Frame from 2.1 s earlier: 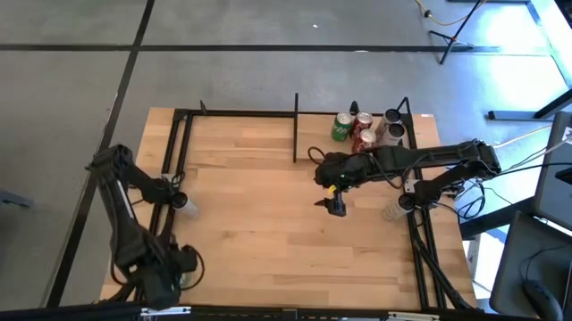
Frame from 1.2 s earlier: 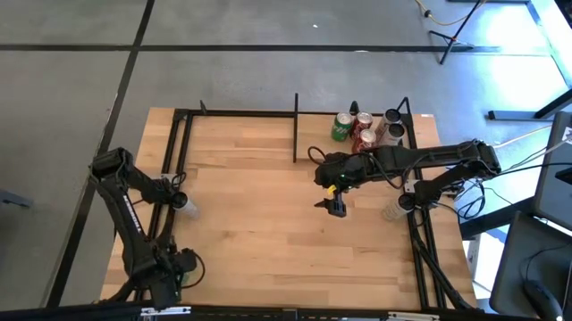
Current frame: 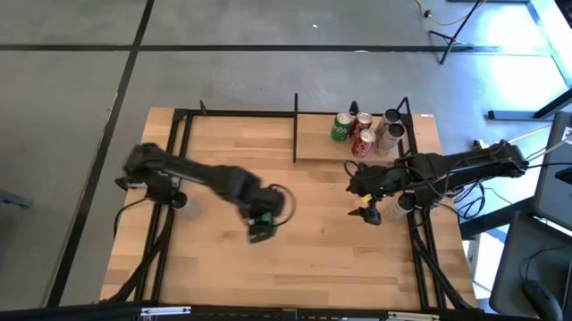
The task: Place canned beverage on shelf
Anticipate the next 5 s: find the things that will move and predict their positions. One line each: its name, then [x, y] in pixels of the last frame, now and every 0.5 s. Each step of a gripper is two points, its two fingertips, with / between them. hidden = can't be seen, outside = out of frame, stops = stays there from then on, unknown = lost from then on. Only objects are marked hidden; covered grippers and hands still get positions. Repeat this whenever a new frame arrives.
green soda can: [262, 224] [285, 224] hidden hidden [296, 225] [299, 218] [317, 185] [334, 151] [343, 142] stops
robot's left gripper: [259, 213]/[262, 229] [287, 211]/[292, 225] [292, 213]/[300, 231] [278, 203]/[283, 226] [216, 208]/[222, 231] [204, 218]/[210, 240] [205, 216]/[211, 238] [212, 213]/[219, 233] [221, 206]/[231, 224] stops
robot's right gripper: [348, 214]/[346, 192] [352, 216]/[349, 194] [352, 216]/[349, 194] [333, 217]/[331, 196] [295, 225]/[296, 203] [293, 233]/[295, 213] [299, 221]/[301, 206] [326, 159]/[330, 145] [340, 150]/[343, 137] [341, 150]/[346, 132] [347, 148]/[352, 132]

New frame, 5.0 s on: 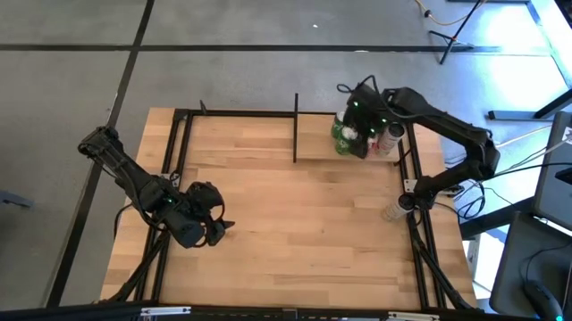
tall silver can with black lid: [398, 208] [398, 208] [398, 208] [398, 208] [391, 209] [373, 211] hidden hidden hidden [330, 214] [330, 214]
robot's right gripper: [347, 148]/[352, 132] [376, 182]/[389, 170] [390, 198]/[404, 187] [394, 206]/[409, 196] [397, 206]/[407, 199] [388, 209]/[395, 201] [350, 214]/[353, 204] [326, 217]/[329, 203] [328, 215]/[332, 196] [342, 202]/[349, 181] [338, 216]/[346, 198]

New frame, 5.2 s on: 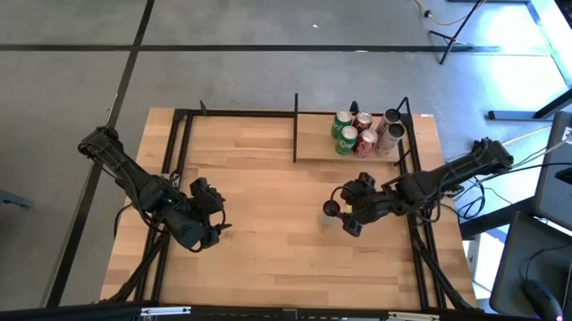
tall silver can with black lid: [330, 214] [330, 214] [332, 212] [325, 161] [325, 128] [323, 125] [321, 123] stops
robot's left gripper: [226, 202]/[231, 224] [226, 201]/[232, 223] [227, 199]/[232, 221] [229, 191]/[236, 213] [235, 180]/[246, 198] [236, 178]/[247, 196] [236, 178]/[247, 196] [236, 178]/[247, 197] [214, 190]/[220, 210] [186, 174]/[194, 191] [173, 188]/[183, 204]
robot's right gripper: [336, 214]/[343, 195] [325, 217]/[332, 199] [324, 215]/[328, 204] [319, 157]/[322, 145] [323, 128]/[325, 117] [320, 126]/[322, 116] [319, 125]/[322, 112] [319, 118]/[323, 104] [297, 146]/[298, 129] [287, 183]/[290, 166] [283, 203]/[287, 184]

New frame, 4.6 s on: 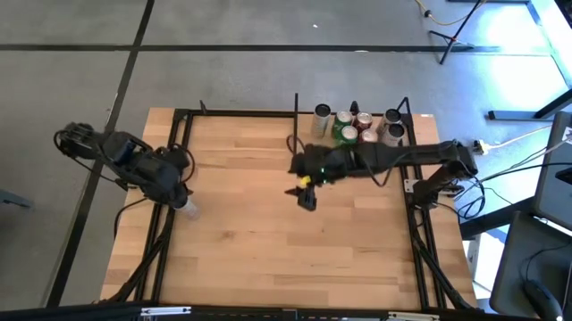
tall silver can with black lid: [185, 205] [185, 205] [187, 204] [203, 198] [219, 193] [227, 193] [236, 199] [246, 205] [248, 207] stops
robot's left gripper: [184, 175]/[192, 192] [174, 189]/[183, 205] [180, 197]/[188, 214] [184, 196]/[193, 212] [201, 201]/[216, 209] [210, 205]/[225, 212] [218, 209]/[224, 218] [230, 204]/[231, 217] [227, 209]/[228, 221] stops
robot's right gripper: [286, 189]/[289, 172] [282, 202]/[286, 184] [281, 202]/[286, 184] [283, 202]/[287, 184] [287, 204]/[290, 185] [301, 202]/[300, 184] [304, 213]/[302, 196] [271, 213]/[271, 195] [254, 215]/[254, 195] stops

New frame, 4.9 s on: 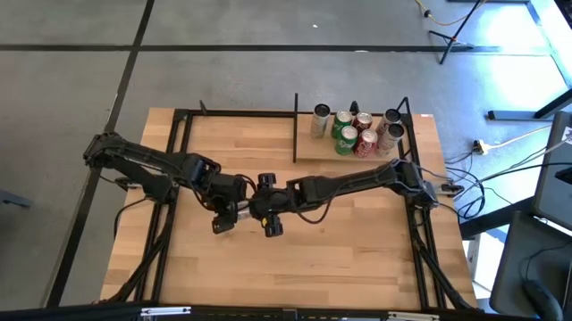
tall silver can with black lid: [250, 208] [251, 209] [285, 210] [288, 192] [289, 179] [286, 177] [273, 171] [264, 174] [277, 186] [277, 188] [296, 168]
robot's left gripper: [231, 209]/[233, 221] [232, 209]/[235, 223] [226, 180]/[230, 199] [240, 180]/[246, 198] [275, 174]/[280, 195] [294, 172]/[296, 191] [293, 171]/[295, 185] [270, 173]/[273, 187] [281, 185]/[284, 199] [282, 186]/[284, 201] [254, 168]/[257, 187]
robot's right gripper: [256, 218]/[254, 200] [255, 216]/[254, 202] [297, 216]/[297, 202] [307, 210]/[312, 197] [285, 195]/[290, 181] [276, 190]/[281, 175] [272, 189]/[280, 169] [285, 195]/[293, 169] [266, 194]/[276, 169] [265, 186]/[271, 172] [287, 170]/[295, 157]

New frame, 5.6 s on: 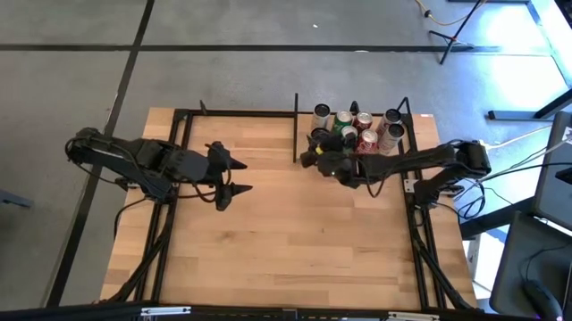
robot's left gripper: [247, 168]/[252, 186] [248, 168]/[252, 186] [248, 167]/[252, 186] [248, 167]/[252, 185] [249, 166]/[254, 184] [255, 171]/[255, 174] [245, 146]/[246, 148] [241, 167]/[241, 169] [229, 172]/[228, 174] [226, 181]/[226, 182] [227, 181]/[226, 183]
robot's right gripper: [310, 135]/[322, 131] [316, 123]/[327, 119] [313, 124]/[325, 120] [312, 125]/[328, 120] [310, 128]/[323, 118] [338, 157]/[338, 157] [363, 160]/[364, 157] [366, 173]/[365, 170] [366, 174]/[365, 170] [359, 179]/[359, 176] [359, 179]/[359, 176]

